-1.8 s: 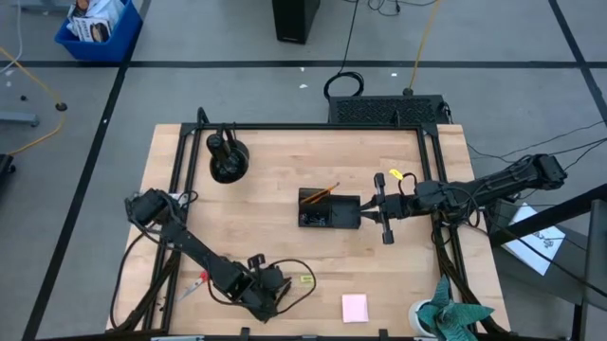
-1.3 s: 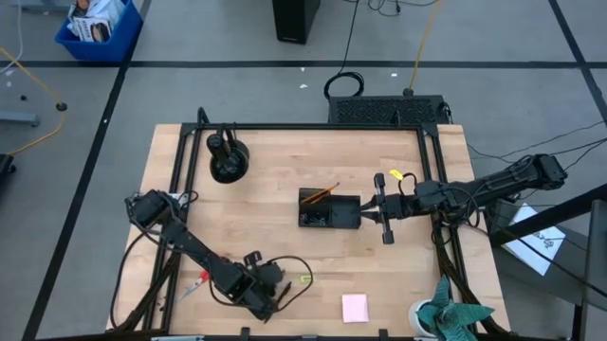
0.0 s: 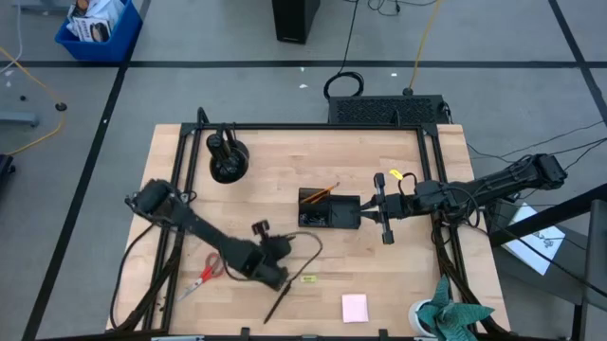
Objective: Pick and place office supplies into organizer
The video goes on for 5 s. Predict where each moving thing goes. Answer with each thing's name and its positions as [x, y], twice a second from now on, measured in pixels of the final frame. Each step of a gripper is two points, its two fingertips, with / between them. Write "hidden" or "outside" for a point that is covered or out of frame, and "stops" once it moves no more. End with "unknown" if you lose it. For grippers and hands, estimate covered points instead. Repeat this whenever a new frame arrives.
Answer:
robot's left gripper: [284, 241]/[284, 243] [327, 215]/[327, 216] [324, 192]/[324, 193] [327, 186]/[327, 187] [327, 194]/[328, 195] [327, 192]/[328, 199] [315, 202]/[317, 211] [290, 284]/[292, 289] [281, 293]/[285, 302] [280, 288]/[282, 298] [281, 292]/[281, 293]

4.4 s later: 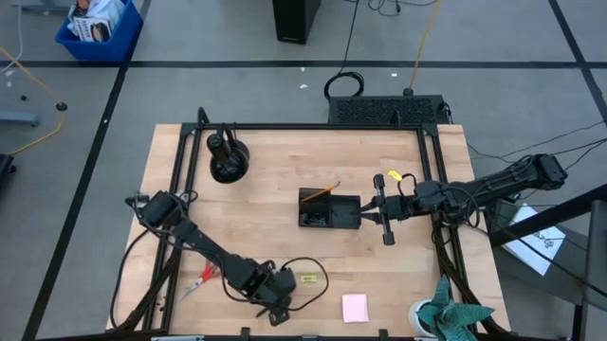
black pen: hidden hidden [289, 280] [299, 253] [318, 211] [326, 191] [320, 196] [320, 201] [319, 206] stops
robot's left gripper: [281, 289]/[284, 300] [279, 290]/[279, 292] [291, 284]/[291, 285] [308, 263]/[308, 264] [327, 212]/[327, 213] [327, 193]/[327, 193] [327, 198]/[327, 198] [320, 218]/[320, 218] [294, 242]/[294, 242] [289, 251]/[289, 251] [290, 251]/[290, 252]
robot's right gripper: [350, 213]/[350, 213] [350, 213]/[350, 213] [350, 213]/[350, 213] [350, 213]/[350, 213] [350, 213]/[350, 213] [350, 213]/[350, 213] [350, 213]/[350, 213] [350, 211]/[350, 210] [340, 215]/[341, 206] [344, 212]/[348, 202] [343, 211]/[348, 201]

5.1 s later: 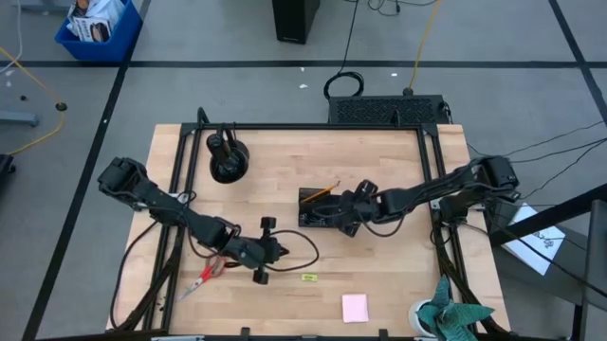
black pen: [319, 207] [319, 207] [317, 211] [317, 211] [321, 210] [333, 218] [326, 242] [318, 239] [313, 238] stops
robot's left gripper: [290, 252]/[290, 252] [290, 252]/[290, 254] [290, 252]/[290, 255] [291, 253]/[291, 255] [295, 253]/[295, 256] [302, 247]/[302, 250] [309, 242]/[309, 246] [310, 235]/[311, 250] [313, 235]/[313, 248] [313, 238]/[313, 245] [317, 249]/[317, 249]
robot's right gripper: [342, 210]/[348, 201] [340, 212]/[345, 203] [341, 207]/[341, 205] [341, 206]/[342, 205] [341, 198]/[342, 197] [332, 215]/[332, 214] [323, 238]/[323, 238] [315, 234]/[315, 234] [310, 234]/[310, 234] stops

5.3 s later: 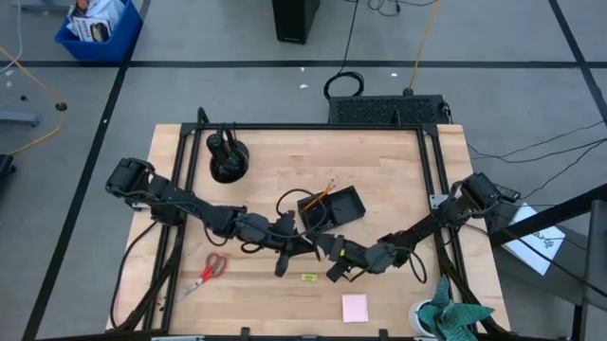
black pen: [313, 239] [319, 247] [321, 251] [321, 252] [320, 257] [319, 257] [318, 257] [318, 257] [318, 256] stops
robot's left gripper: [317, 249]/[317, 249] [314, 244]/[313, 257] [317, 234]/[314, 251] [316, 237]/[313, 254] [316, 232]/[315, 249] [318, 231]/[315, 248] [319, 229]/[317, 243] [317, 239]/[317, 241] [319, 232]/[317, 245] [318, 235]/[317, 243] [316, 244]/[315, 248]
robot's right gripper: [306, 234]/[306, 234] [313, 243]/[313, 244] [316, 252]/[315, 252] [316, 251]/[316, 252] [315, 255]/[315, 255] [314, 257]/[314, 258] [312, 254]/[312, 254] [311, 254]/[311, 255] [310, 247]/[310, 247] stops

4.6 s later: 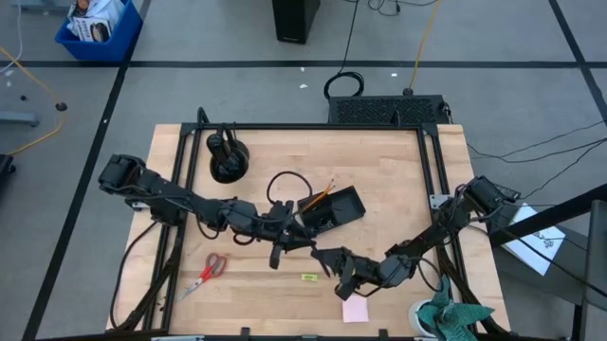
black pen: [319, 255] [316, 252] [311, 250] [299, 230] [298, 213] [300, 194] [313, 190] hidden hidden hidden hidden
robot's left gripper: [317, 239]/[316, 244] [316, 245]/[315, 248] [315, 245]/[314, 246] [301, 224]/[301, 225] [300, 213]/[300, 215] [303, 192]/[303, 193] [321, 195]/[321, 196] [318, 194]/[318, 195] [322, 189]/[324, 201] [322, 203]/[323, 216] [311, 218]/[311, 219]
robot's right gripper: [310, 247]/[310, 247] [310, 249]/[309, 250] [313, 248]/[313, 247] [318, 244]/[319, 239] [325, 234]/[325, 233] [347, 221]/[347, 221] [348, 209]/[348, 208] stops

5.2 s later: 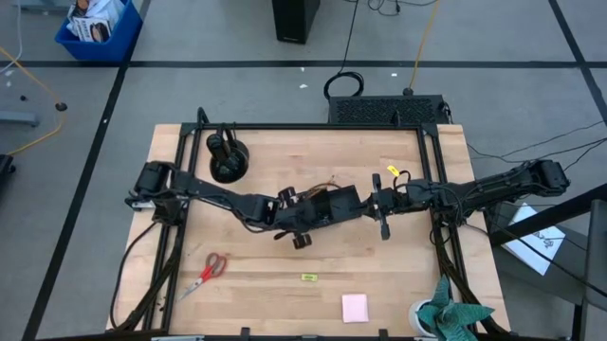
robot's left gripper: [311, 214]/[311, 214] [304, 197]/[304, 197] [304, 219]/[304, 219] [288, 250]/[288, 250] [273, 251]/[273, 251] [261, 243]/[261, 244] [262, 240]/[262, 240] stops
robot's right gripper: [349, 209]/[349, 209] [349, 209]/[349, 209] [349, 210]/[349, 210] [349, 210]/[349, 210] [348, 212]/[348, 212] [340, 228]/[340, 228] [325, 266]/[325, 266] [307, 281]/[307, 275] [310, 281]/[310, 269] stops

